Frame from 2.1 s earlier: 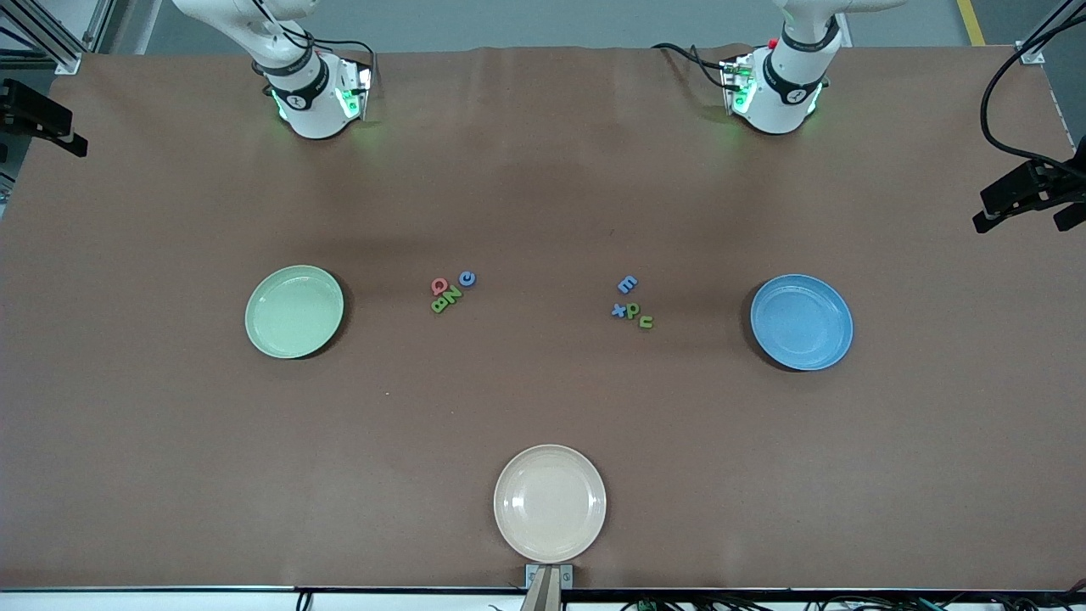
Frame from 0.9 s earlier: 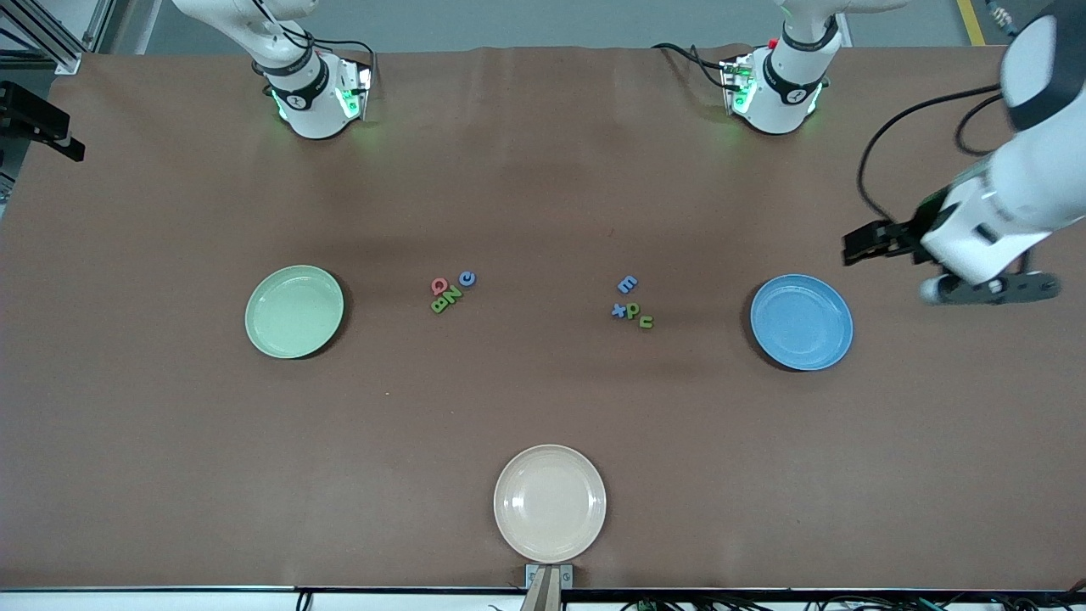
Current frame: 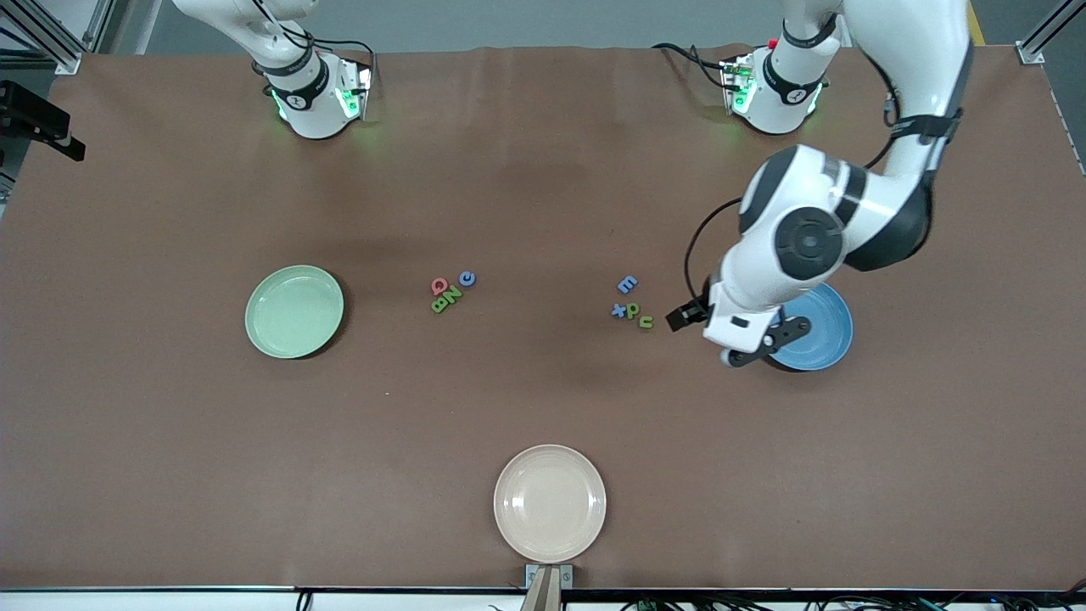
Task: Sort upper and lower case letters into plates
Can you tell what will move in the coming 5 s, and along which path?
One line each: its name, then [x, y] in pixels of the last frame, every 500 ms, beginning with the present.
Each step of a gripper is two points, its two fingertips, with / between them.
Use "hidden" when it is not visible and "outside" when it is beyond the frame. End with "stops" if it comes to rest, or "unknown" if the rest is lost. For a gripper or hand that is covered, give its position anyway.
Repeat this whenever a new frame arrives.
robot's left gripper: [678, 322]/[724, 300] [647, 329]/[685, 303] [638, 330]/[671, 303] [632, 337]/[662, 310] [634, 334]/[658, 313] [636, 332]/[654, 317] [638, 331]/[650, 321] [640, 331]/[651, 322] [691, 334]/[704, 325] [771, 322]/[787, 316] [818, 315]/[834, 313]
robot's right gripper: [6, 160]/[82, 154] [6, 160]/[82, 154] [19, 173]/[93, 167] [111, 275]/[169, 273] [260, 308]/[306, 327] [355, 317]/[394, 340] [412, 313]/[438, 331] [419, 303]/[445, 321] [430, 302]/[449, 316] [439, 302]/[450, 309] [405, 305]/[416, 311]

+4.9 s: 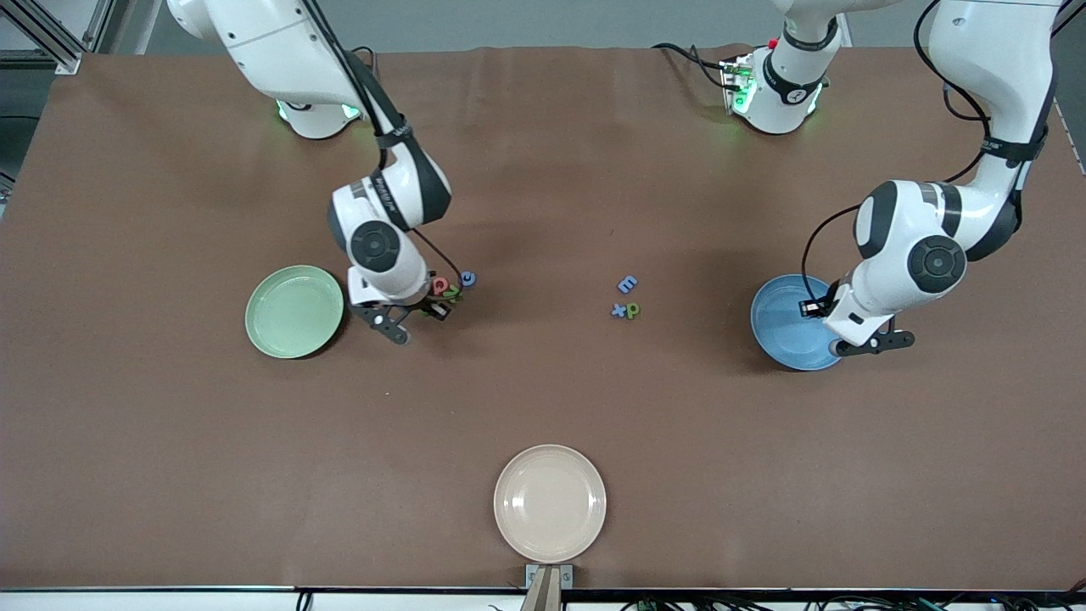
robot's left gripper: [810, 315]/[826, 313] [815, 323]/[831, 322] [813, 322]/[828, 322] [801, 326]/[837, 325] [734, 320]/[779, 313] [645, 290]/[690, 291] [617, 281]/[657, 290] [613, 285]/[647, 294] [612, 283]/[641, 291] stops
robot's right gripper: [421, 303]/[431, 310] [316, 306]/[328, 310] [290, 296]/[302, 299] [284, 290]/[312, 298] [319, 288]/[358, 305] [371, 284]/[407, 304] [395, 284]/[429, 304] [411, 276]/[444, 298] [419, 276]/[448, 295] [426, 279]/[448, 294] [436, 278]/[453, 290]

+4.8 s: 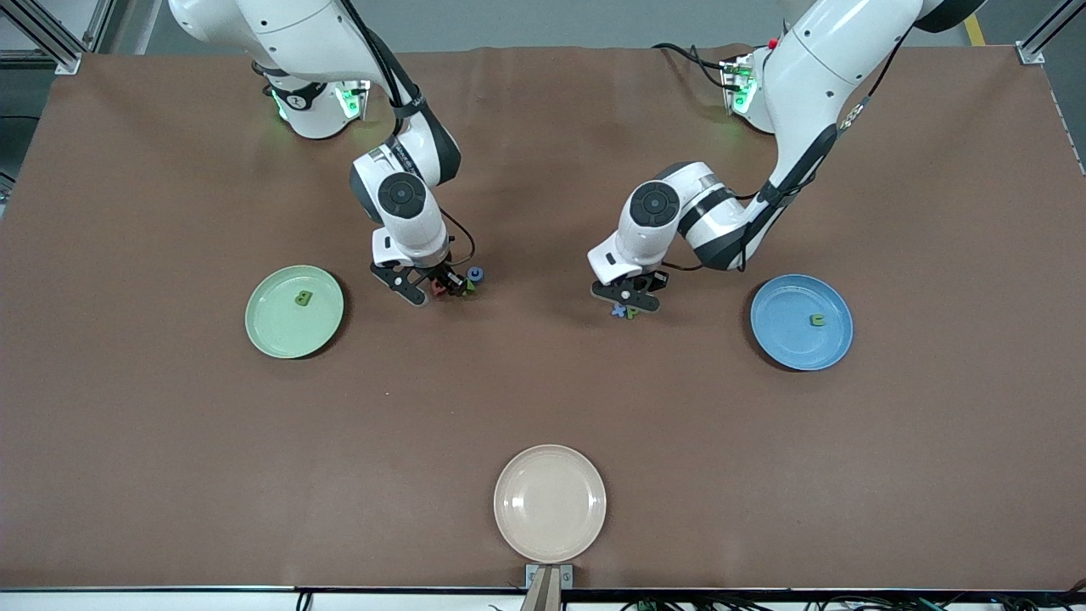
red letter Q: [438, 287] [422, 292] [379, 301] [334, 307] [316, 310] stops
robot's left gripper: [618, 285]/[634, 290] [621, 286]/[633, 289] [642, 283]/[655, 285] [708, 300]/[722, 300] [782, 302]/[796, 303] [795, 315]/[808, 317] [792, 316]/[805, 319] [777, 319]/[813, 326] [731, 316]/[778, 324] [671, 306]/[717, 314] [644, 301]/[687, 311]
robot's right gripper: [433, 277]/[453, 291] [438, 281]/[450, 290] [376, 292]/[390, 300] [308, 301]/[323, 307] [313, 302]/[328, 308] [308, 302]/[330, 310] [297, 291]/[338, 308] [398, 273]/[432, 297] [443, 278]/[472, 305] [455, 278]/[481, 301] [463, 283]/[478, 297]

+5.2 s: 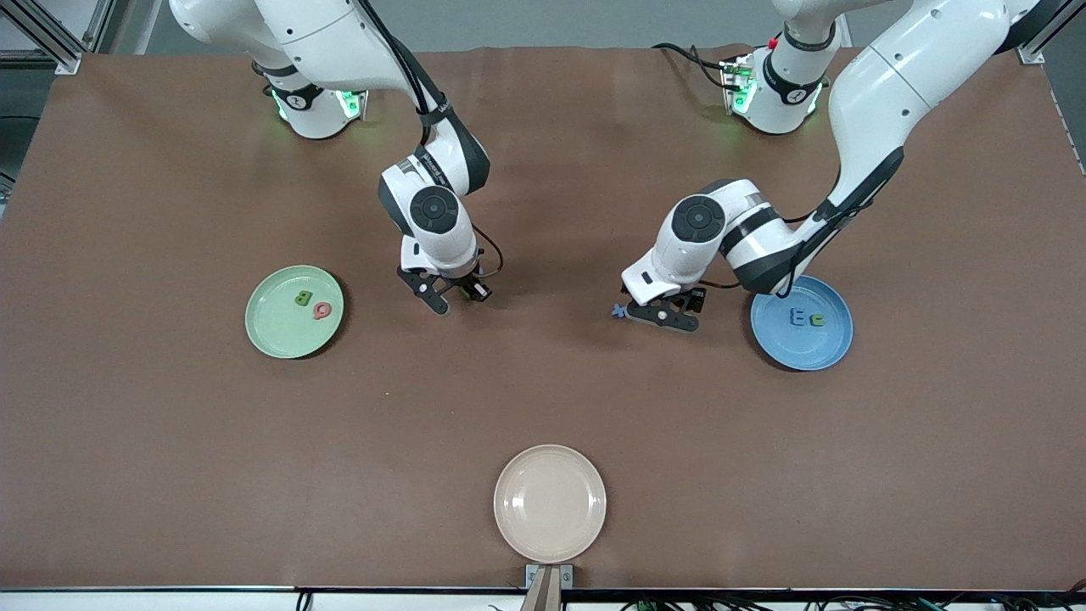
robot's left gripper: [636, 300]/[679, 311] [625, 297]/[667, 309] [626, 299]/[665, 310] [626, 302]/[663, 312] [629, 312]/[662, 320] [628, 321]/[660, 329] [625, 318]/[656, 326] [629, 320]/[653, 326] [629, 318]/[654, 324] stops
robot's right gripper: [464, 284]/[475, 295] [438, 289]/[450, 299] [334, 304]/[348, 311] [259, 310]/[275, 315] [254, 313]/[270, 316] [259, 310]/[274, 314] [246, 305]/[286, 315] [337, 283]/[374, 303] [437, 251]/[470, 276] [467, 259]/[495, 281] [476, 268]/[492, 280]

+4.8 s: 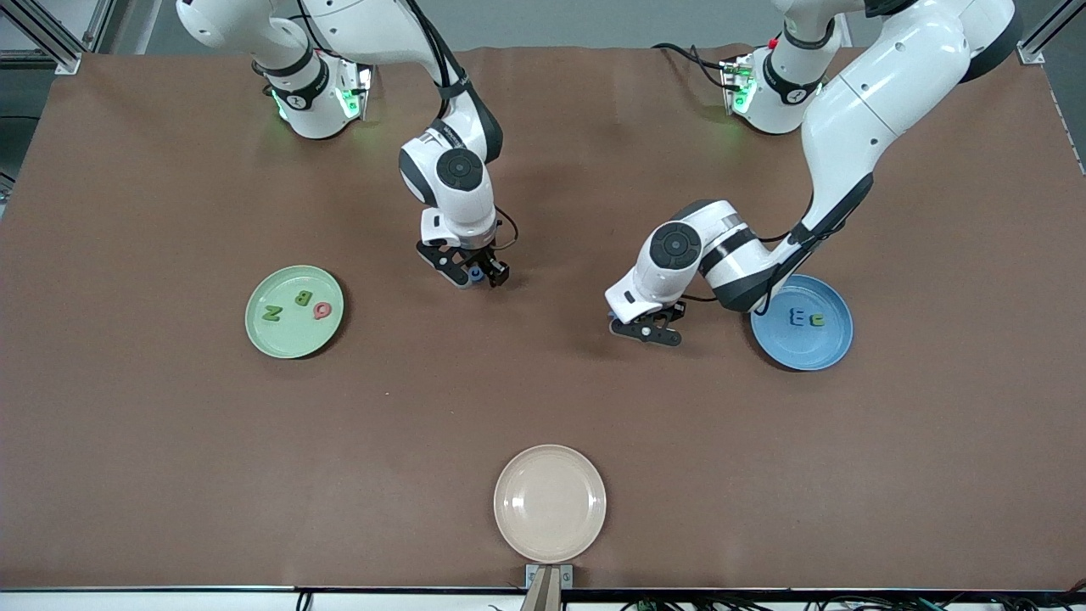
blue letter G: [475, 273] [476, 279] [421, 293] [329, 311] [278, 326] [281, 333] stops
robot's left gripper: [633, 314]/[651, 318] [636, 313]/[648, 316] [655, 305]/[668, 307] [733, 304]/[747, 305] [781, 308]/[794, 310] [779, 307]/[792, 310] [773, 308]/[799, 313] [734, 315]/[781, 322] [648, 309]/[694, 306] [603, 322]/[647, 315] [596, 318]/[635, 313]
robot's right gripper: [471, 263]/[495, 282] [478, 270]/[489, 279] [433, 281]/[445, 290] [311, 306]/[325, 312] [269, 319]/[284, 324] [275, 326]/[289, 330] [276, 328]/[290, 332] [267, 324]/[298, 334] [251, 319]/[295, 329] [159, 308]/[213, 313] [73, 304]/[135, 308]

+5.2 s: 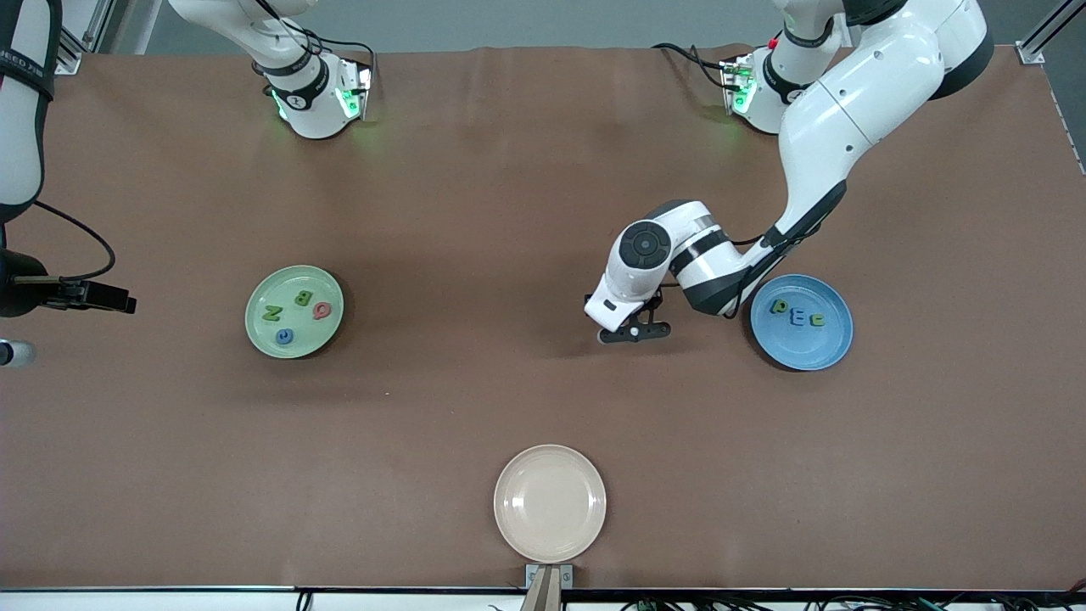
robot's left gripper: [600, 315]/[635, 311] [605, 312]/[633, 309] [603, 316]/[629, 313] [608, 316]/[625, 314] [609, 316]/[624, 314] [634, 323]/[650, 322] [719, 318]/[736, 319] [790, 327]/[807, 330] [810, 341]/[827, 345] [803, 346]/[820, 350] [805, 339]/[851, 349]
robot's right gripper: [69, 303]/[131, 307] [43, 306]/[109, 310] [55, 297]/[120, 300] [51, 287]/[117, 289] [57, 276]/[121, 278] [62, 254]/[125, 256] [43, 209]/[109, 210] [32, 188]/[102, 188] [30, 184]/[100, 184] [15, 156]/[89, 156] [23, 148]/[98, 146]

